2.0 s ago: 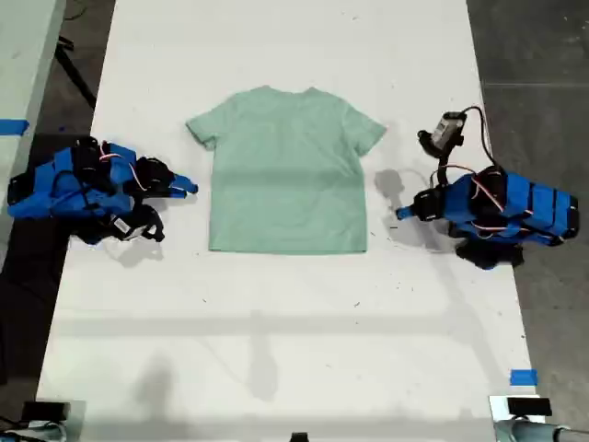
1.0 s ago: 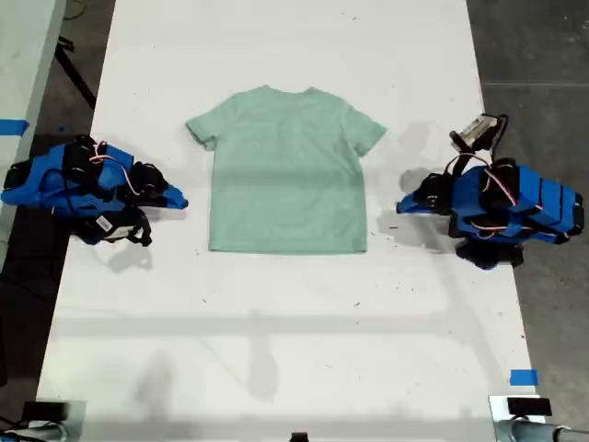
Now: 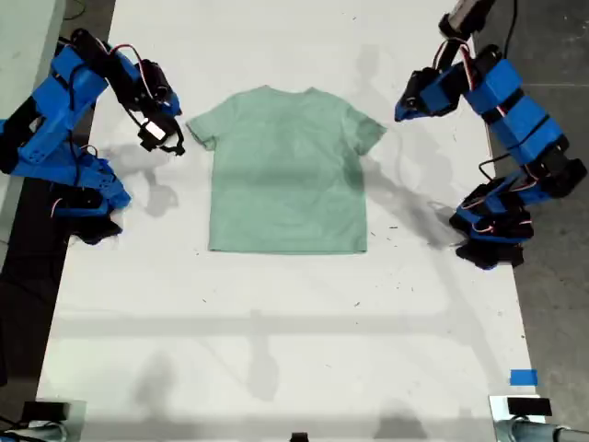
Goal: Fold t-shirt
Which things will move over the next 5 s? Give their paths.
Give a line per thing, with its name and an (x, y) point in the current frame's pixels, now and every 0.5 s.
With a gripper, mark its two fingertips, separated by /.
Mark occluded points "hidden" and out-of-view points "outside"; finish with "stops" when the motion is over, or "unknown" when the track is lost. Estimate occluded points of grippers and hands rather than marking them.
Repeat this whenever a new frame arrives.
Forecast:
robot's left gripper: (177, 113)/(177, 113) (173, 106)/(193, 99) (176, 108)/(197, 102) (177, 108)/(197, 102) (177, 109)/(197, 103) (181, 110)/(201, 105) (183, 112)/(203, 108) (201, 120)/(222, 117) (213, 124)/(232, 121) (206, 117)/(207, 117) (244, 91)/(244, 91)
robot's right gripper: (400, 116)/(400, 116) (408, 104)/(386, 97) (395, 121)/(373, 119) (385, 126)/(377, 125) (372, 110)/(371, 110) (324, 115)/(323, 115) (334, 86)/(319, 80) (373, 88)/(362, 84) (388, 110)/(376, 107) (409, 125)/(398, 121) (416, 130)/(407, 126)

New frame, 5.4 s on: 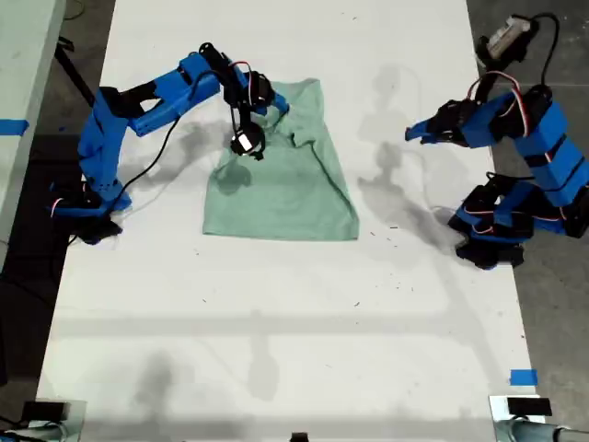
robot's left gripper: (271, 111)/(287, 110) (244, 107)/(265, 111) (204, 191)/(225, 198) (204, 200)/(225, 206) (204, 200)/(224, 206) (204, 199)/(224, 205) (203, 199)/(223, 206) (206, 218)/(227, 224) (212, 227)/(217, 228) (221, 215)/(223, 215) (261, 231)/(274, 238)
robot's right gripper: (421, 139)/(412, 134) (401, 173)/(385, 169) (378, 201)/(361, 199) (364, 214)/(346, 215) (360, 212)/(359, 212) (314, 202)/(313, 202) (311, 205)/(290, 207) (337, 189)/(320, 190) (359, 191)/(343, 192) (367, 191)/(353, 191) (372, 193)/(358, 192)

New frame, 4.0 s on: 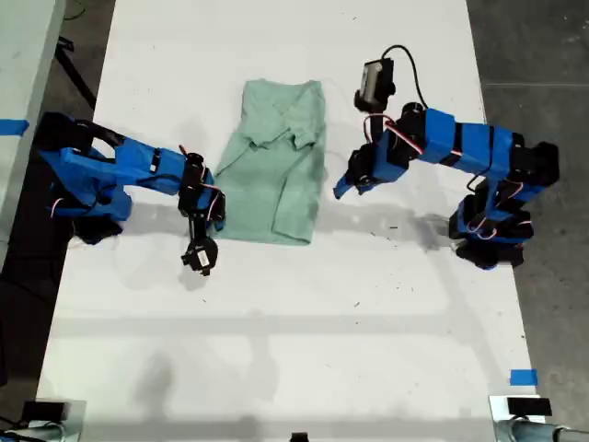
robot's left gripper: (212, 227)/(217, 228) (221, 215)/(223, 215) (261, 231)/(274, 238) (220, 177)/(247, 186) (191, 186)/(201, 187) (225, 219)/(249, 227) (233, 230)/(256, 239) (239, 232)/(262, 240) (244, 230)/(246, 231) (245, 242)/(247, 242) (241, 249)/(242, 249)
robot's right gripper: (359, 191)/(343, 192) (367, 191)/(353, 191) (372, 193)/(358, 192) (372, 191)/(359, 190) (372, 191)/(360, 190) (340, 213)/(315, 214) (325, 226)/(300, 228) (317, 229)/(293, 232) (312, 229)/(310, 229) (314, 238)/(313, 238) (312, 235)/(311, 235)

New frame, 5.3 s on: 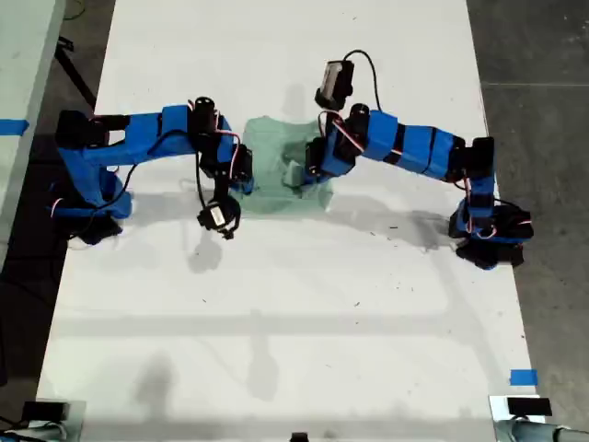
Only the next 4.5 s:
mint green t-shirt: (281, 167) (282, 164) (283, 162) (283, 161) (283, 161) (283, 161) (283, 160) (284, 158) (285, 155) (286, 153)
robot's left gripper: (244, 188)/(246, 189) (252, 147)/(262, 148) (234, 107)/(268, 102) (188, 123)/(189, 122) (182, 169)/(182, 169) (187, 180)/(187, 180) (187, 181)/(188, 181) (188, 182)/(190, 181) (187, 192)/(189, 192) (187, 195)/(189, 195)
robot's right gripper: (313, 180)/(312, 180) (324, 147)/(320, 146) (354, 124)/(328, 117) (419, 137)/(417, 136) (391, 178)/(391, 178) (298, 185)/(298, 185) (287, 179)/(287, 179) (313, 106)/(313, 106) (345, 95)/(345, 95) (402, 193)/(402, 192)

